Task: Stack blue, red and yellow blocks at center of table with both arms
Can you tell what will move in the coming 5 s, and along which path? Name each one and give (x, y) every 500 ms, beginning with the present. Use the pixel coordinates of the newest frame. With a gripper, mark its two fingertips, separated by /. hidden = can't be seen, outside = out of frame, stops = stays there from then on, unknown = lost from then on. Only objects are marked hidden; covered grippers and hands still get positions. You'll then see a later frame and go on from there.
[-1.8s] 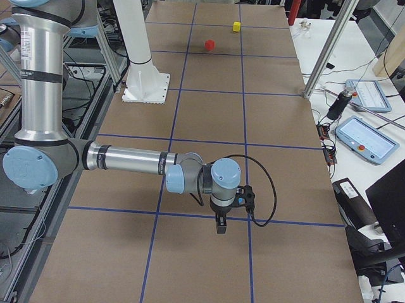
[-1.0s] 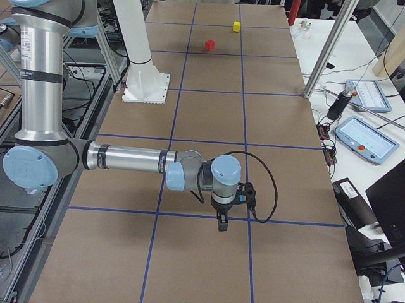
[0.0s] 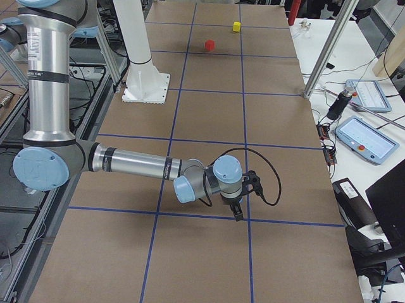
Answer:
blue block: hidden hidden (235, 195) (241, 187) (246, 175) (252, 132) (244, 114) (236, 97) (231, 88) (231, 88) hidden
robot's right gripper: (229, 193)/(237, 213) (230, 185)/(237, 203) (233, 190)/(239, 207) (232, 195)/(236, 204) (243, 173)/(247, 182) (250, 132)/(252, 140) (242, 97)/(242, 104) (233, 86)/(233, 92) (230, 87)/(229, 92) (230, 85)/(230, 94) (243, 80)/(243, 90)

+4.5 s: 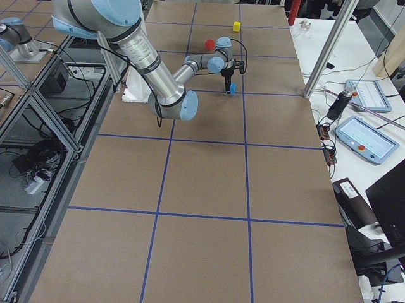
robot's left gripper: outside outside outside outside (234, 15)/(228, 18) (224, 28)/(217, 31) (216, 36)/(209, 41) (215, 40)/(207, 44) (216, 42)/(209, 47) (216, 44)/(209, 49) (215, 46)/(211, 49)
robot's right gripper: (230, 85)/(229, 94) (242, 81)/(242, 91) (259, 84)/(261, 96) (266, 113)/(273, 128) (257, 156)/(266, 175) (232, 192)/(239, 214) (225, 203)/(231, 225) stops

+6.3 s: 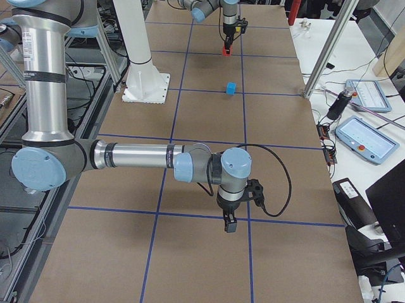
red block: (227, 51) (228, 63) (230, 76) (231, 82) stops
robot's left gripper: (232, 54)/(230, 58) (236, 70)/(235, 75) (234, 81)/(233, 86) (233, 82)/(231, 88) (236, 81)/(234, 86) (236, 81)/(234, 86) (235, 81)/(234, 87) (235, 82)/(233, 87) (234, 83)/(232, 88) (234, 83)/(232, 89) (238, 78)/(234, 86)

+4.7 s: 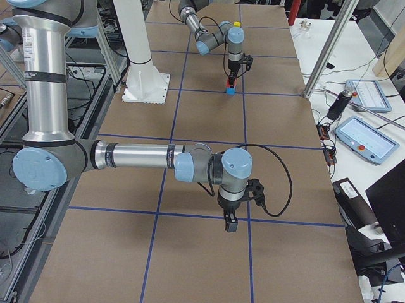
yellow block: (237, 27) (237, 27) (237, 27) (237, 27) (237, 27) (237, 27) (237, 27) (237, 27) (238, 27) (242, 30) (250, 37)
robot's left gripper: (235, 82)/(232, 89) (243, 69)/(239, 77) (250, 36)/(243, 42) (246, 9)/(239, 14) (241, 10)/(237, 15) (239, 17)/(236, 22) (238, 23)/(235, 29) (238, 26)/(236, 31) (238, 29)/(236, 33) (246, 30)/(244, 33) (253, 36)/(252, 39)

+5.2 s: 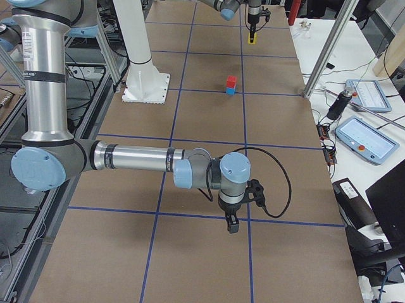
yellow block: (252, 39) (242, 55) (233, 71) (232, 73) stops
robot's left gripper: (252, 42)/(251, 46) (243, 61)/(243, 66) (233, 73)/(232, 78) (232, 74)/(231, 80) (232, 75)/(231, 80) (234, 77)/(232, 82) (234, 76)/(232, 82) (237, 70)/(234, 79) (239, 54)/(237, 62) (243, 22)/(238, 30) outside/(235, 3)

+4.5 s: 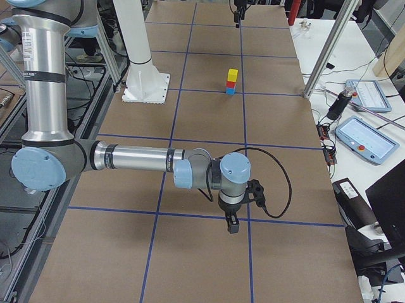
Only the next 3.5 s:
robot's left gripper: (242, 25)/(238, 32) outside/(236, 4) outside outside stops

